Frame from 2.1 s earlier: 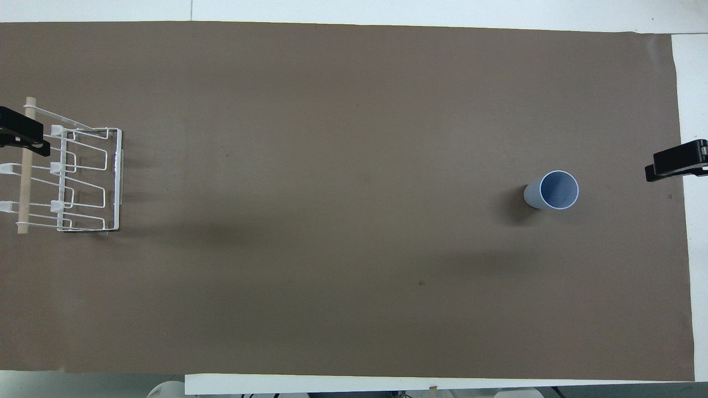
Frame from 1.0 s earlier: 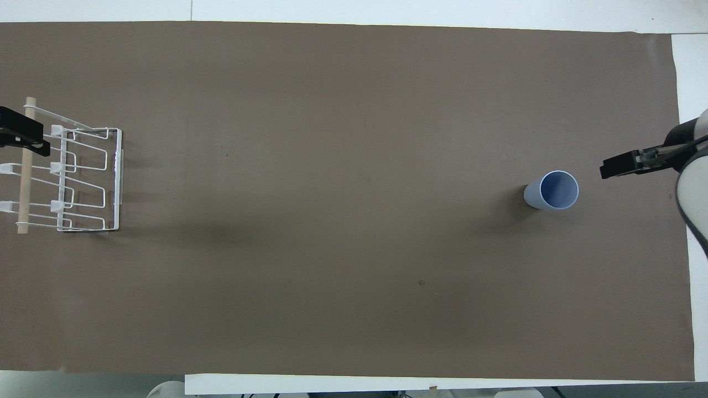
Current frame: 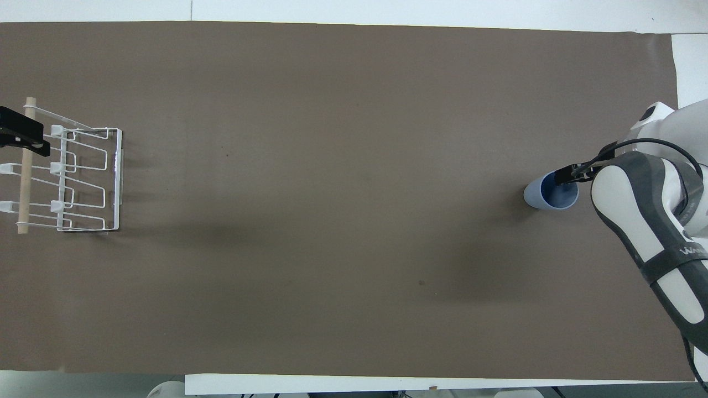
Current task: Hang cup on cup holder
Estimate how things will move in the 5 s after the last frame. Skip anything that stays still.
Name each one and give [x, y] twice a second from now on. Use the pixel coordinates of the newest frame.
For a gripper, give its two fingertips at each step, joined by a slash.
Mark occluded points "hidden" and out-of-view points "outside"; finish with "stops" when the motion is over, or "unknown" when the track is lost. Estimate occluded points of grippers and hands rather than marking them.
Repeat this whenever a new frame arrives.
blue plastic cup: [551, 190] [550, 190] [529, 186] [435, 189] [309, 189] [249, 186] stops
robot's left gripper: [43, 149]/outside [43, 149]/outside [43, 149]/outside [44, 151]/outside [118, 152]/[67, 184] [171, 144]/[155, 200] [196, 143]/[191, 202] [232, 145]/[226, 210] [264, 145]/[263, 207] [274, 156]/[274, 213] [279, 160]/[278, 210]
robot's right gripper: [592, 176]/[557, 180] [577, 183]/[560, 185] [552, 185]/[550, 185] [454, 190]/[454, 190] [324, 189]/[323, 188] [268, 198]/[267, 197] stops

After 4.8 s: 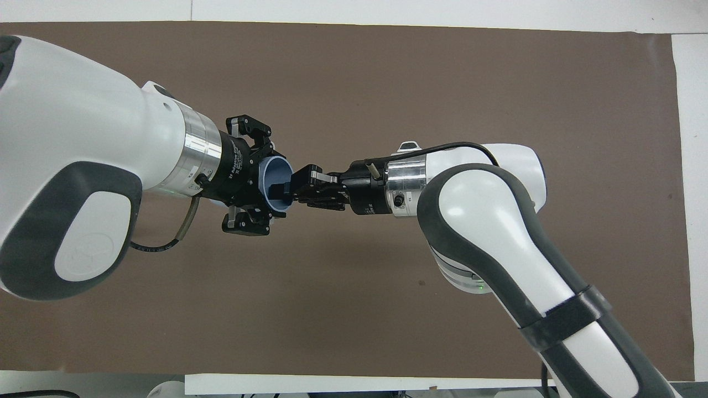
blue plastic cup: [251, 184] [256, 185] [221, 176] [177, 165] [55, 128] [39, 120] [24, 118] [37, 120] [52, 125] hidden [80, 135]
robot's left gripper: [279, 160]/[278, 210] [284, 164]/[282, 214] [262, 159]/[261, 207] [149, 141]/[147, 185] [86, 128]/[80, 167] [59, 116]/[53, 154] [39, 114]/[34, 153] [50, 113]/[46, 151] [66, 119]/[62, 155] [78, 99]/[69, 141] [61, 109]/[26, 147]
robot's right gripper: [272, 194]/[271, 193] [276, 196]/[266, 190] [344, 195]/[319, 180] [520, 196]/[483, 200] [674, 149]/[612, 159] [706, 166]/[641, 175] outside/[645, 180] outside/[647, 180] outside/[649, 186] outside/[665, 193] outside/[660, 195]

